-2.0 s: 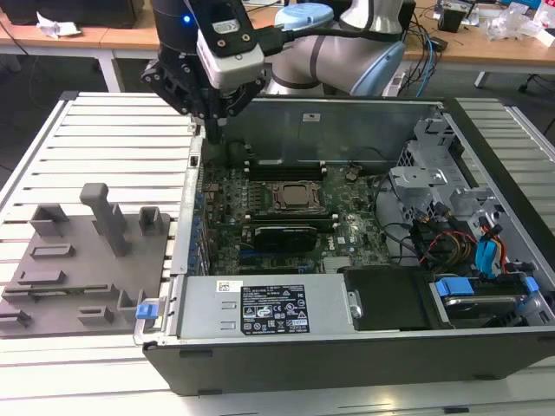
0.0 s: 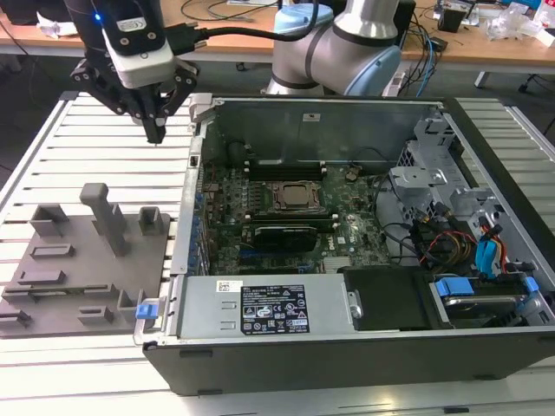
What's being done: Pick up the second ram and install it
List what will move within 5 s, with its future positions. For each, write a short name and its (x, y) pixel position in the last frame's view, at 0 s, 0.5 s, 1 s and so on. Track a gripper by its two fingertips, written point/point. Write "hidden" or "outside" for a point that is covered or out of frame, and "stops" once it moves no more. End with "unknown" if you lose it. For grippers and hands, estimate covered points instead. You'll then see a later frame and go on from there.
black two-finger robot gripper: (153, 144)/(159, 143) (137, 144)/(143, 143) (122, 144)/(128, 143) (106, 144)/(112, 143) (91, 144)/(97, 143) (77, 144)/(83, 143) (65, 144)/(71, 143) (50, 144)/(57, 143) (31, 145)/(38, 144) (15, 146)/(22, 145) (4, 146)/(10, 145)

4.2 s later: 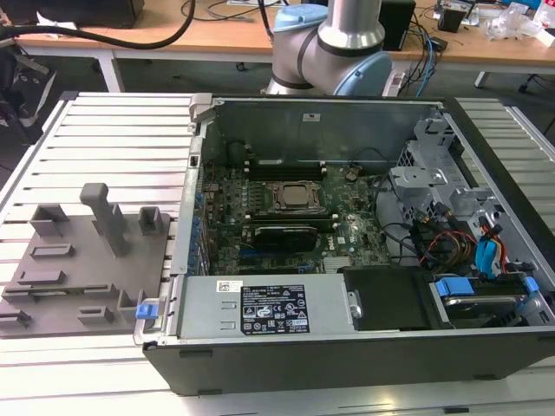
black two-finger robot gripper: (24, 145)/(31, 144) (11, 146)/(17, 145) (0, 146)/(5, 145) outside outside outside outside outside outside (0, 182)/(3, 180) (0, 185)/(3, 183)

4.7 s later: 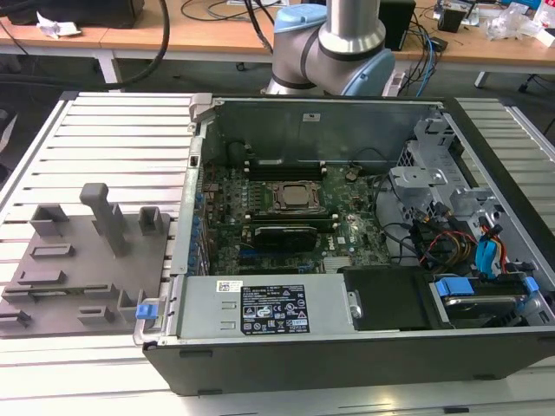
black two-finger robot gripper: (0, 182)/(3, 180) (0, 187)/(3, 185) (0, 191)/(3, 189) stops

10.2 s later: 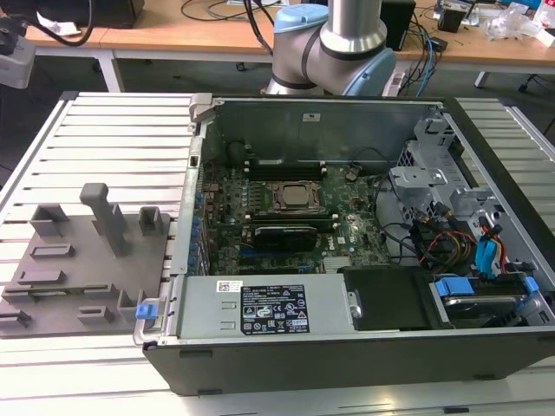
black two-finger robot gripper: (0, 191)/(1, 187) (0, 190)/(1, 187) (0, 190)/(1, 187) (0, 190)/(1, 187) (0, 190)/(1, 186) (0, 192)/(2, 185) (0, 196)/(4, 183) (0, 200)/(5, 182) (0, 201)/(5, 183) (0, 206)/(7, 187) (1, 210)/(10, 191)

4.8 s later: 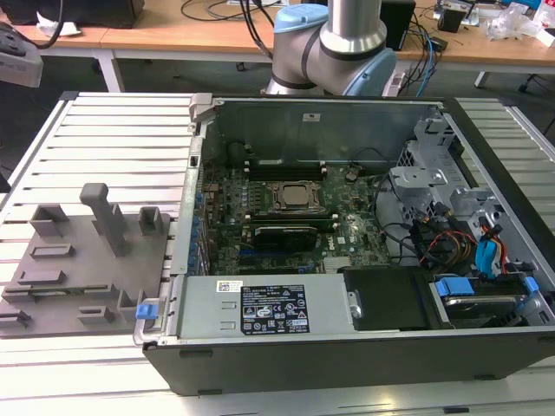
black two-finger robot gripper: (0, 209)/(9, 190) (1, 212)/(11, 193) (3, 216)/(13, 196) (4, 219)/(15, 200) (5, 223)/(17, 203) (7, 226)/(19, 206) (10, 229)/(22, 208) (12, 232)/(24, 211) (15, 237)/(27, 216) (19, 241)/(30, 221) (22, 246)/(34, 225)

